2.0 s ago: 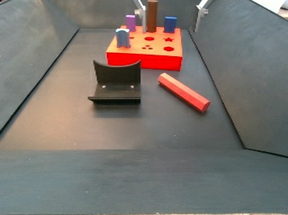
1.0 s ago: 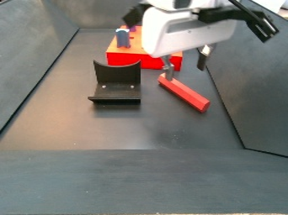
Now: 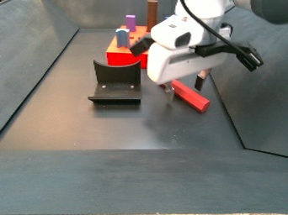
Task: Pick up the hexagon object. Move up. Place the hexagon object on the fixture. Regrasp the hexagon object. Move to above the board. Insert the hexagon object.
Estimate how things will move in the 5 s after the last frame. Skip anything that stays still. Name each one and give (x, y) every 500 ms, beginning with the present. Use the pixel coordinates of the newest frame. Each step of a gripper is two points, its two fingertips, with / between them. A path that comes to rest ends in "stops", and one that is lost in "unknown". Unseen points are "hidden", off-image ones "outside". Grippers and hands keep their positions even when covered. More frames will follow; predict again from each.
red hexagonal peg: (184, 92) (184, 92) (187, 92) (189, 94) (191, 81) (194, 66) (200, 47) (204, 26) (189, 17) (170, 14) (153, 13)
gripper: (171, 99)/(195, 90) (180, 99)/(190, 94) (182, 98)/(193, 94) (184, 101)/(195, 96) (186, 87)/(197, 83) (188, 73)/(200, 68) (192, 54)/(205, 50) (197, 32)/(211, 29) (178, 25)/(195, 25) (159, 22)/(176, 23) (142, 21)/(159, 23)

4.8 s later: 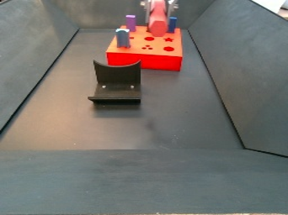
red hexagonal peg: (158, 13) (146, 14) (134, 15) (122, 16) (117, 31) (117, 55) (116, 67) stops
gripper: (148, 21)/(166, 23) (134, 21)/(151, 23) (122, 20)/(139, 22) (112, 19)/(129, 19) (109, 35)/(126, 35) (109, 61)/(124, 60) (101, 74)/(132, 73) (96, 54)/(130, 54) (91, 31)/(128, 31) outside outside

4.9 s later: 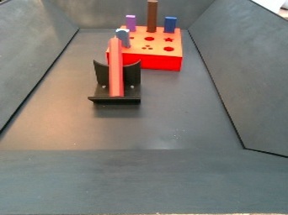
red hexagonal peg: (116, 67) (116, 67) (116, 67) (116, 67) (116, 67) (116, 67) (116, 67) (116, 62) (116, 48) (116, 34) hidden
gripper: outside outside outside outside outside outside (98, 23)/(134, 20) (101, 48)/(133, 45) (110, 53)/(125, 52) (109, 29)/(124, 27) outside

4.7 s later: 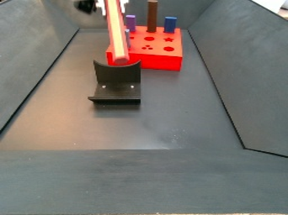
red hexagonal peg: (117, 28) hidden hidden hidden hidden hidden hidden (164, 1) (161, 3) (161, 8) (168, 16)
gripper: (107, 15)/(123, 13) outside outside outside outside outside outside outside outside outside outside/(175, 2)

